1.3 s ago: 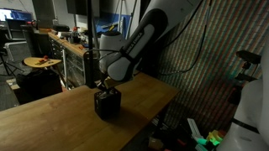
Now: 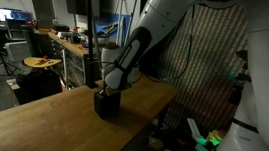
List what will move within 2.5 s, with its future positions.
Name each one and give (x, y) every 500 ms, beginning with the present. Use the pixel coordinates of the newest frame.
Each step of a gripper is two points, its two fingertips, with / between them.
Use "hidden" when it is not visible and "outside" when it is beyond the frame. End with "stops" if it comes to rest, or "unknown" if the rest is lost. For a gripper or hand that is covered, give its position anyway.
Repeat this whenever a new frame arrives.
gripper: (110, 100)/(109, 100) (110, 99)/(110, 99) (116, 95)/(115, 95) (116, 90)/(115, 90) (118, 83)/(117, 83) (119, 79)/(114, 78)

